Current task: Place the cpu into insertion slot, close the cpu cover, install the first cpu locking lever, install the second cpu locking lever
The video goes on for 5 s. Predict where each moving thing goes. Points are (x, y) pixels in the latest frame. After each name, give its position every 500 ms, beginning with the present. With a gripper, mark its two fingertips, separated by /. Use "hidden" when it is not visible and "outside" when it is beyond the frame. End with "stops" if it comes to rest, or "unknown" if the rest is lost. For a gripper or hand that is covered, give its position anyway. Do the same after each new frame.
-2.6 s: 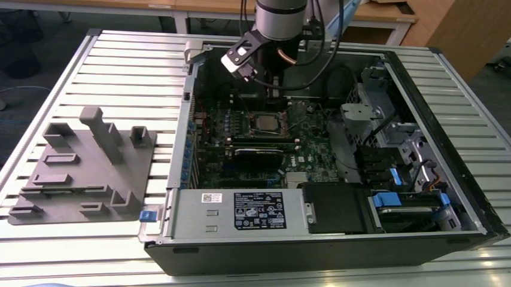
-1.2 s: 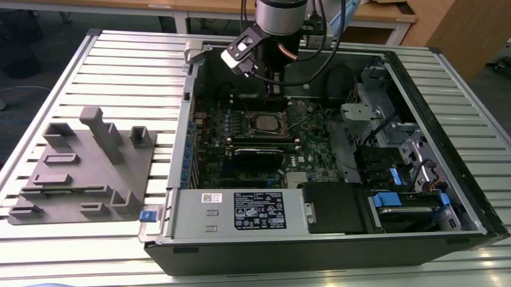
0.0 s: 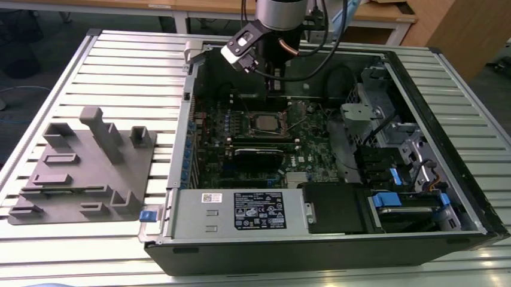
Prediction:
gripper: (271, 106)/(271, 106) (271, 106)/(271, 106) (271, 106)/(271, 106) (273, 106)/(273, 106) (275, 106)/(275, 106) (277, 106)/(277, 106) (277, 106)/(277, 106) (277, 106)/(277, 106) (280, 106)/(280, 106) (283, 106)/(283, 106) (285, 106)/(285, 106)

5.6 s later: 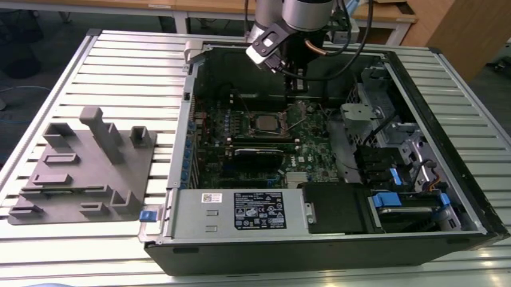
gripper: (289, 106)/(289, 106) (292, 106)/(292, 106) (294, 106)/(294, 106) (295, 106)/(295, 106) (296, 106)/(296, 106) (297, 106)/(297, 106) (297, 106)/(297, 106) (299, 106)/(299, 106) (299, 106)/(299, 106) (301, 106)/(301, 106) (304, 107)/(304, 106)

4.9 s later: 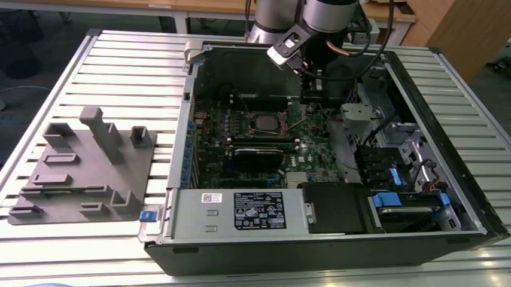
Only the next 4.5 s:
gripper: (303, 107)/(303, 106) (308, 107)/(308, 106) (311, 107)/(311, 106) (313, 107)/(313, 107) (313, 108)/(313, 108) (313, 110)/(313, 110) stops

